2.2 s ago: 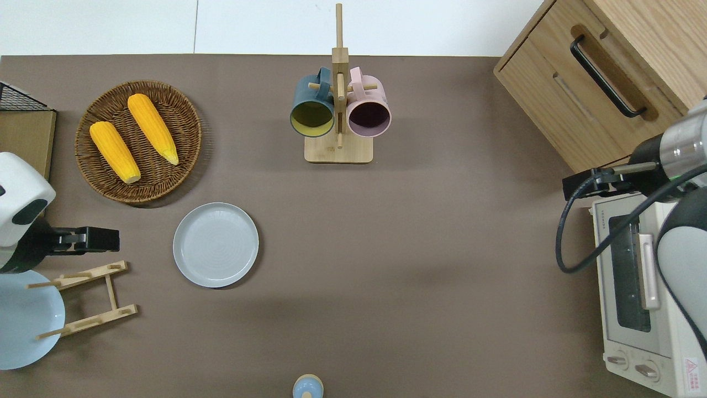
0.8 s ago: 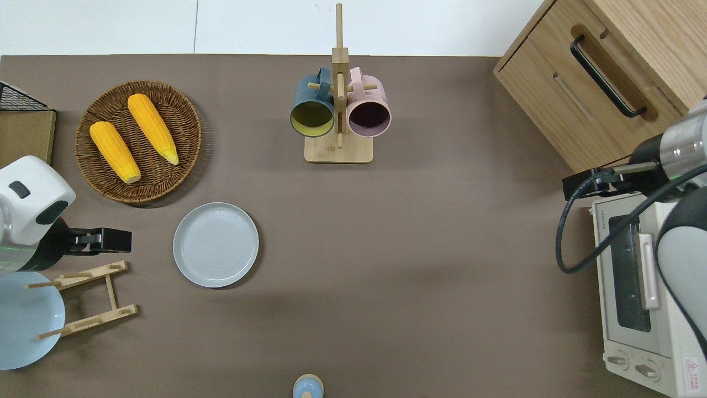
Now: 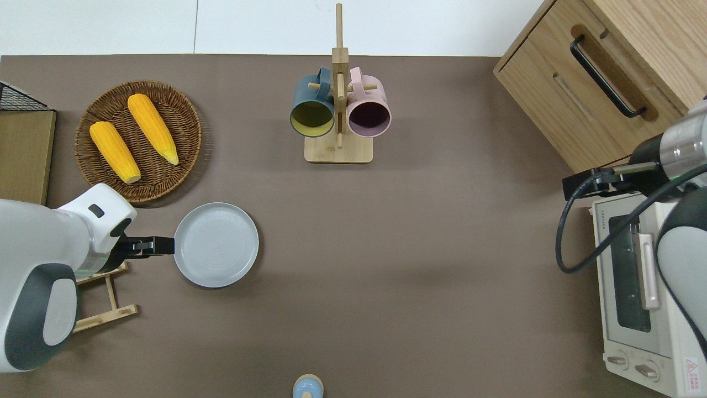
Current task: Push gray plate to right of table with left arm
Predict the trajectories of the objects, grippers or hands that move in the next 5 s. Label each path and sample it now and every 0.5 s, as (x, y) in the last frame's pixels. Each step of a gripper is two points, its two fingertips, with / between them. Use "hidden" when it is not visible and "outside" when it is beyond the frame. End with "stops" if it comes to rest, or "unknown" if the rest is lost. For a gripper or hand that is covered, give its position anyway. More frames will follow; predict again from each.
gray plate: (215, 244) (215, 244) (215, 244) (215, 244) (215, 244) (218, 249) (230, 252) (267, 253) (315, 254) (360, 256) (403, 258)
robot's left gripper: (168, 250)/(120, 254) (183, 257)/(140, 261) (196, 260)/(157, 264) (197, 259)/(158, 263) (191, 260)/(169, 263) (181, 259)/(179, 259) (188, 259)/(188, 259) (230, 260)/(229, 260) (277, 263)/(276, 263) (319, 265)/(318, 265) (364, 272)/(364, 272)

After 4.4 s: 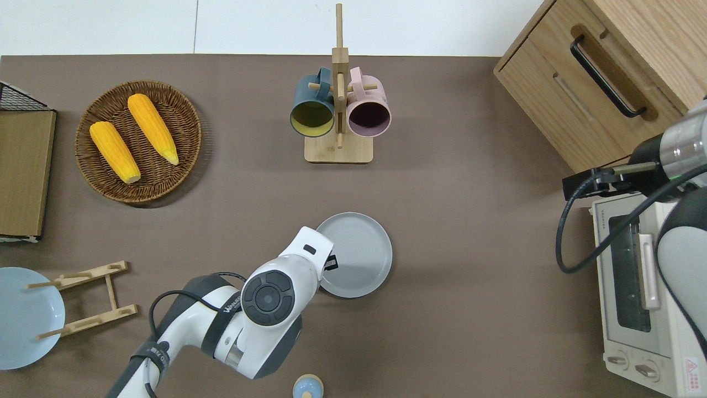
gray plate: (351, 255) (394, 258) (437, 260) (462, 262) stops
robot's left gripper: (312, 265)/(311, 265) (356, 271)/(355, 271) (399, 272)/(399, 272) (424, 275)/(424, 275) (440, 267)/(415, 275) (444, 265)/(407, 278) (420, 259)/(382, 270) (361, 252)/(321, 261) (287, 245)/(242, 252) (238, 244)/(189, 250) (167, 242)/(113, 246)

